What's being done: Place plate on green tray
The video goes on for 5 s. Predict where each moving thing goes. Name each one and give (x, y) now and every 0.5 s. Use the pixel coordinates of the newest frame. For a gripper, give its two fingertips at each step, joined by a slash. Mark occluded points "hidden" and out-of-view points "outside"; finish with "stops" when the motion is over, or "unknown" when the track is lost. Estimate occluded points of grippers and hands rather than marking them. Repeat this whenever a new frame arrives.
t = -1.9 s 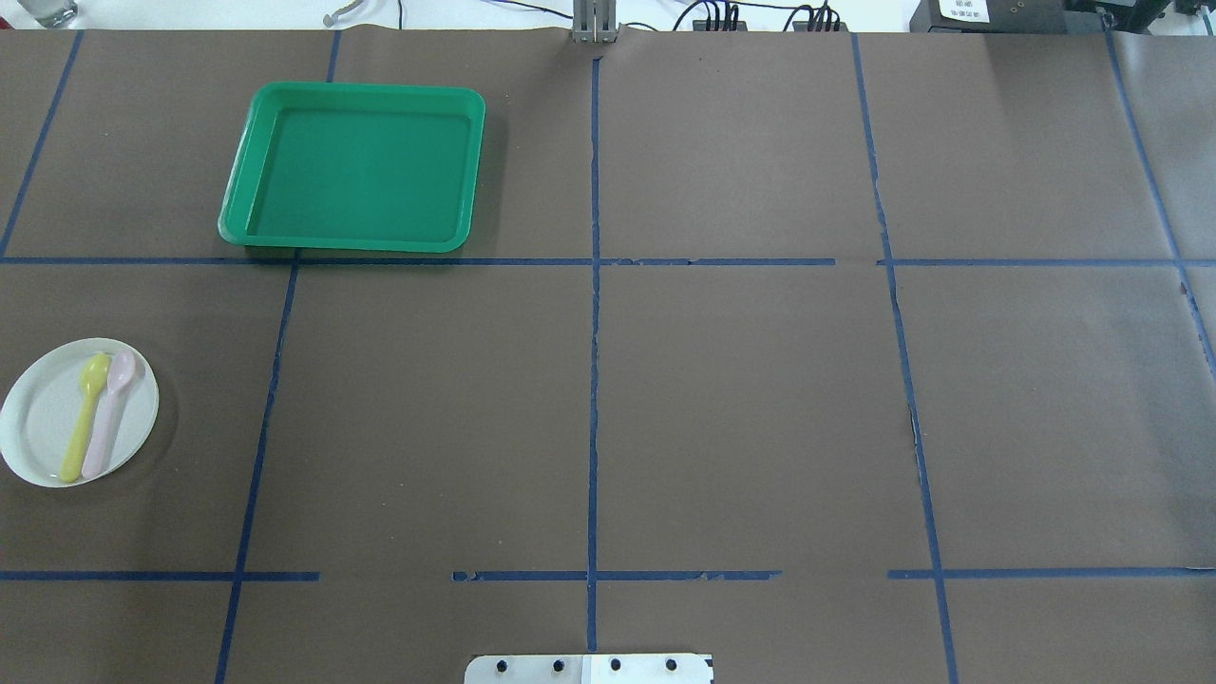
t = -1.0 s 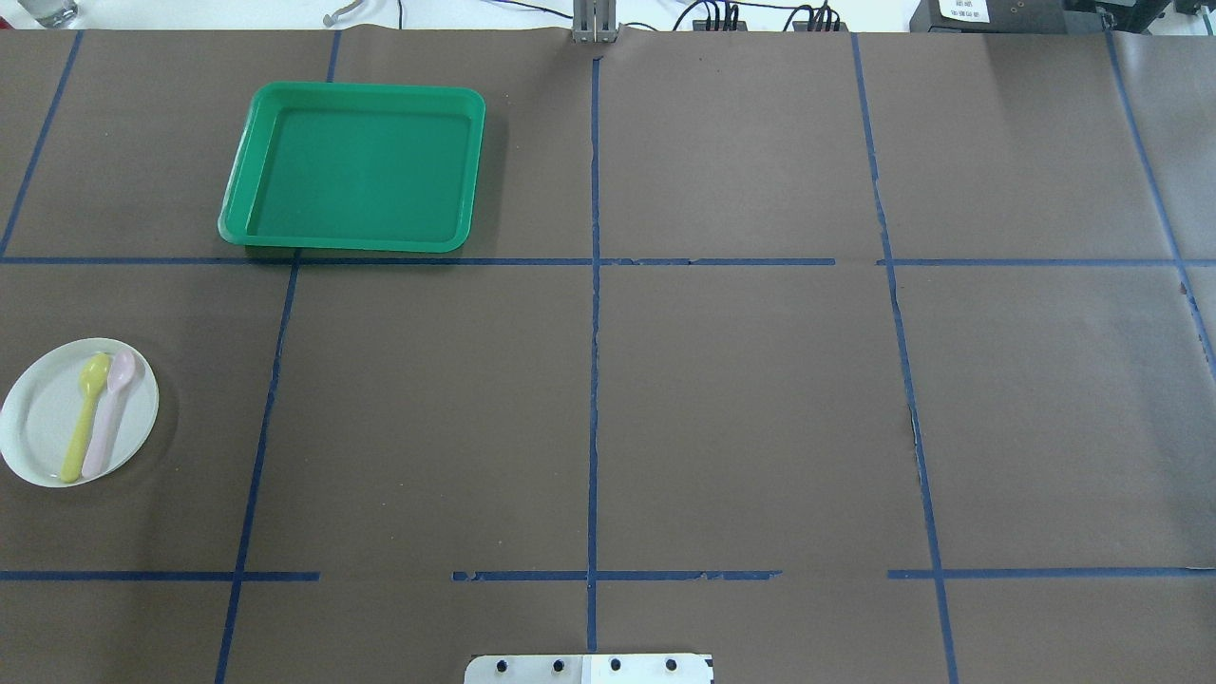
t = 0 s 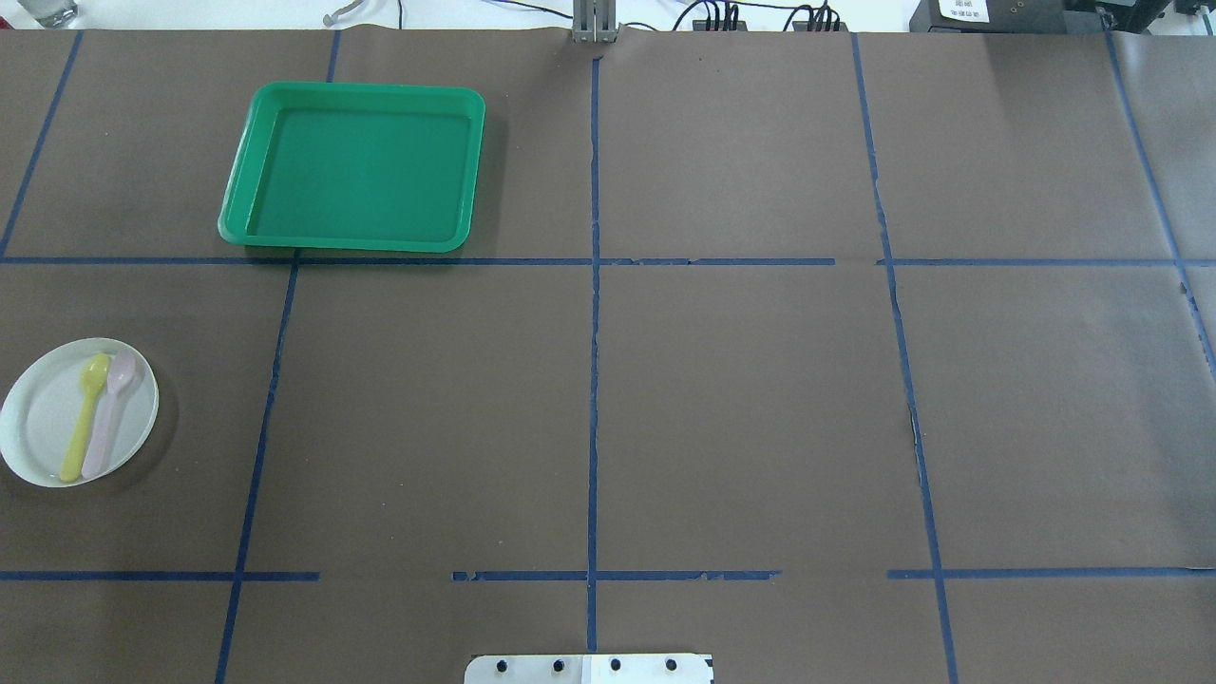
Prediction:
white plate: (78, 412) (78, 412) (78, 412) (78, 412) (78, 412) (78, 412) (78, 411) (97, 406) (100, 405) (90, 373) (104, 319)
yellow plastic spoon: (85, 414) (85, 414) (85, 414) (85, 414) (84, 414) (84, 414) (84, 412) (102, 408) (107, 403) (96, 368) (112, 316)
pink plastic spoon: (108, 410) (108, 410) (108, 410) (108, 410) (108, 410) (108, 410) (108, 409) (126, 403) (130, 398) (123, 364) (138, 311)
black robot gripper: outside (8, 295)/(4, 306) (42, 313)/(38, 324) (72, 351)/(66, 362) (71, 376)/(65, 387) (66, 390)/(60, 401) (56, 393)/(48, 405) (51, 385)/(45, 398) (44, 383)/(38, 397) (21, 352)/(16, 365) (31, 299)/(27, 312)

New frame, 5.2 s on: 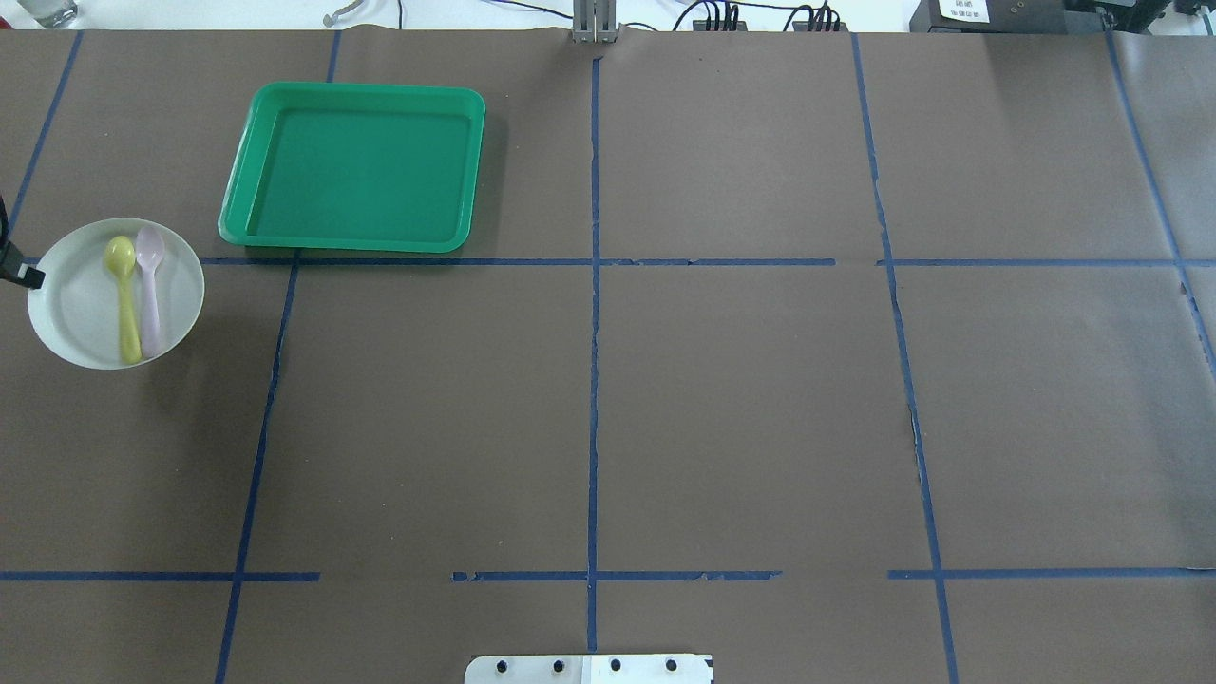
white plate: (116, 293) (175, 213) (230, 145) (281, 133) (320, 139) (343, 139) (369, 159) (372, 168) stops
yellow plastic spoon: (125, 293) (183, 214) (237, 147) (287, 135) (326, 143) (348, 143) (373, 161) (371, 173) stops
pink plastic spoon: (150, 287) (205, 207) (258, 140) (309, 128) (346, 135) (368, 135) (394, 153) (394, 162) stops
black robot gripper: (44, 274)/(40, 287) (105, 199)/(100, 210) (161, 134)/(157, 144) (215, 120)/(211, 132) (258, 128)/(253, 139) (280, 131)/(277, 142) (307, 148)/(303, 159) (306, 147)/(283, 156) (239, 148)/(188, 152) (184, 152)/(124, 154) outside

